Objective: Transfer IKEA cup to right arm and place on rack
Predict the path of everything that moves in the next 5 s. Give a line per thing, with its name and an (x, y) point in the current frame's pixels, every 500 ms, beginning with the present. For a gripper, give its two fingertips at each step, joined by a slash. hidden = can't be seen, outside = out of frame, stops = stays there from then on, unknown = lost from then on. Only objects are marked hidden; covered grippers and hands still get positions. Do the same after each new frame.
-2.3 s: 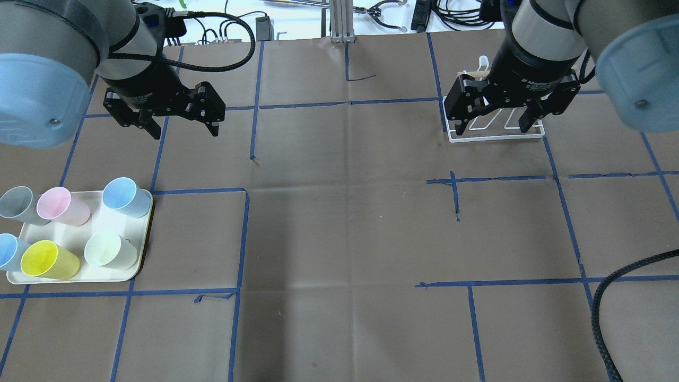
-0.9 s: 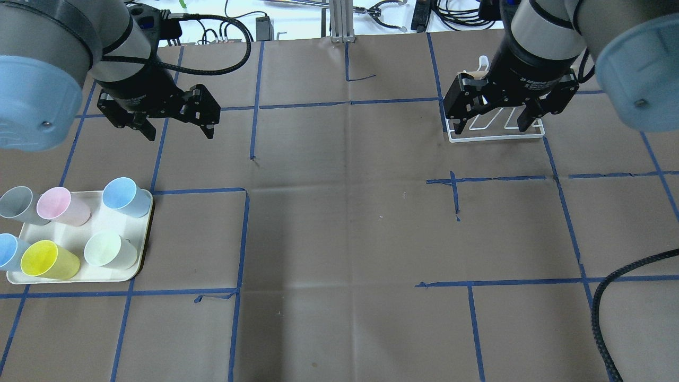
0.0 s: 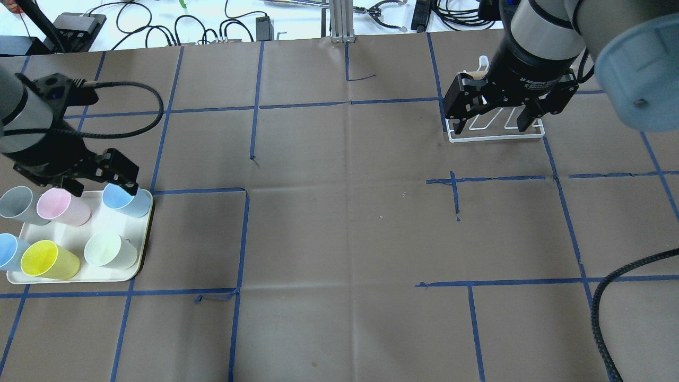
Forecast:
light blue cup: (126, 197) (126, 197) (126, 197) (126, 197) (126, 197) (126, 197) (126, 199) (125, 200) (115, 194) (87, 175) (71, 143)
robot's left gripper: (85, 192)/(136, 190) (49, 241)/(98, 237) (63, 242)/(107, 236) (71, 222)/(114, 218) (101, 200)/(141, 200) (117, 198)/(154, 198) (116, 197)/(152, 197) (122, 195)/(139, 195) (130, 194)/(131, 194) (97, 167)/(98, 167) (62, 134)/(63, 134)
robot's right gripper: (458, 129)/(516, 128) (458, 130)/(516, 128) (457, 129)/(515, 128) (457, 130)/(515, 128) (457, 129)/(515, 128) (457, 129)/(515, 128) (457, 129)/(515, 128) (457, 130)/(514, 128) (457, 130)/(514, 128) (455, 128)/(513, 126) (424, 100)/(476, 105)

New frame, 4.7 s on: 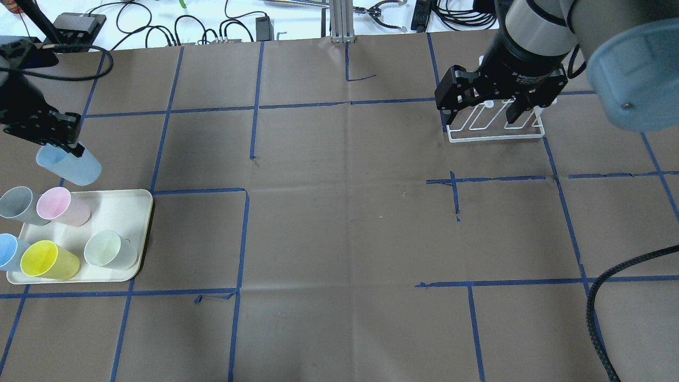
light blue cup: (69, 163) (73, 130) (144, 90) (209, 70) (273, 66) (312, 74) (328, 93) (341, 103) stops
robot's left gripper: (73, 150)/(73, 150) (76, 123)/(77, 123) (155, 80)/(156, 80) (214, 71)/(215, 71) (282, 76)/(282, 76) (320, 83)/(321, 83) (334, 103)/(335, 104) (348, 115)/(349, 116) (342, 113)/(343, 113) stops
robot's right gripper: (447, 118)/(503, 118) (408, 90)/(455, 103) (374, 62)/(405, 98) (380, 49)/(394, 99) (383, 40)/(388, 93) (379, 51)/(384, 102) (369, 55)/(376, 103) (359, 61)/(368, 106) (363, 74)/(370, 118) (362, 79)/(369, 122) (357, 77)/(365, 119)

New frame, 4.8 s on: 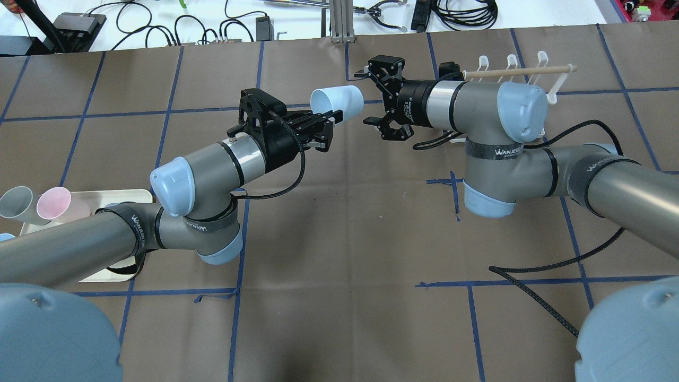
light blue cup: (337, 102) (339, 102) (340, 103) (340, 103) (338, 104) (335, 104) (337, 102) (362, 76) (390, 47) (438, 22) (461, 22)
robot's left gripper: (341, 113)/(342, 113) (342, 113)/(343, 114) (343, 114)/(344, 114) (344, 114)/(344, 115) (344, 114)/(345, 115) (339, 109)/(347, 113) (320, 104)/(351, 120) (282, 98)/(312, 111) (215, 87)/(240, 96) (194, 88)/(221, 85) (202, 93)/(236, 85)
robot's right gripper: (359, 76)/(366, 118) (352, 80)/(360, 122) (345, 81)/(354, 122) (342, 80)/(350, 121) (339, 86)/(345, 116) (335, 87)/(342, 118) (336, 86)/(342, 116) (354, 55)/(364, 84) (394, 19)/(411, 40) outside outside

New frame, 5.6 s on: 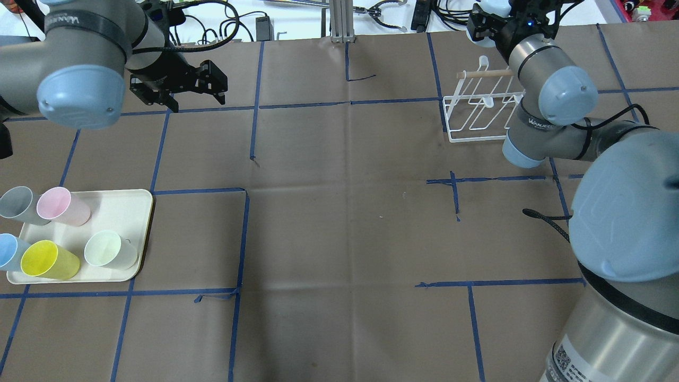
light blue cup: (487, 21) (490, 31) (489, 43) (482, 66) (478, 77) stops
robot's left gripper: (174, 112)/(218, 104) (155, 128)/(207, 120) (165, 134)/(217, 126) (160, 134)/(212, 128) (107, 165)/(157, 161) (72, 233)/(117, 227) (63, 248)/(106, 243) (82, 248)/(122, 243) (102, 244)/(141, 240) (110, 251)/(147, 248) (119, 253)/(143, 252)
robot's right gripper: (477, 9)/(507, 7) (480, 21)/(509, 19) (478, 34)/(506, 32) (473, 37)/(512, 35) (473, 32)/(512, 29) (443, 7)/outside (402, 1)/(433, 4) (377, 2)/(401, 21) (364, 13)/(378, 47) (363, 19)/(374, 55) (363, 17)/(373, 54)

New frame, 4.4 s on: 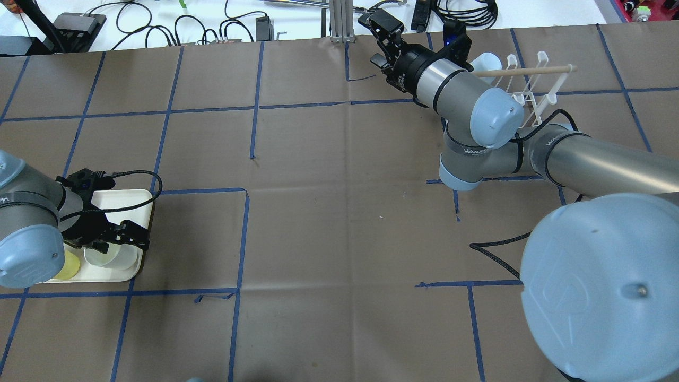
pale greenish-white cup: (110, 250) (110, 252) (111, 255) (95, 246) (108, 198) (125, 144) (143, 90) (203, 79) (264, 69) (285, 67) (293, 70)
robot's left gripper: (109, 250)/(147, 247) (115, 253)/(145, 250) (129, 254)/(132, 254) (114, 247)/(116, 246) (80, 191)/(81, 191) (82, 133)/(83, 133) (156, 91)/(157, 91) (216, 76)/(218, 77) (274, 74)/(275, 75) (310, 84)/(311, 85) (314, 88)/(315, 89)
robot's right gripper: (363, 18)/(374, 55) (363, 17)/(373, 54) (363, 16)/(374, 53) (364, 16)/(374, 53) (364, 16)/(374, 53) (365, 15)/(375, 52) (367, 15)/(374, 54) (361, 18)/(364, 60) (349, 22)/(348, 67) (341, 31)/(341, 76) (331, 43)/(332, 87)

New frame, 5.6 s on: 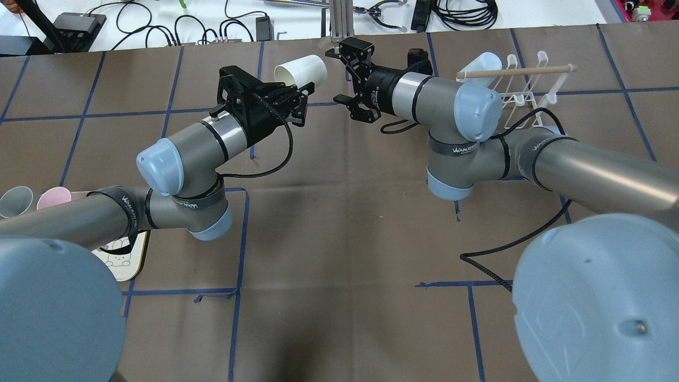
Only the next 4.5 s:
robot's left gripper: (312, 84)/(313, 85) (312, 83)/(313, 84) (314, 84)/(315, 85) (314, 84)/(315, 85) (314, 84)/(316, 85) (315, 84)/(316, 85) (315, 84)/(316, 85) (315, 85)/(317, 85) (313, 81)/(318, 84) (292, 74)/(323, 91)
robot's right gripper: (330, 53)/(336, 95) (327, 51)/(334, 93) (323, 46)/(330, 88) (318, 52)/(326, 93) (311, 48)/(318, 89) (306, 50)/(314, 91) (307, 51)/(315, 92) (306, 56)/(312, 89) stops

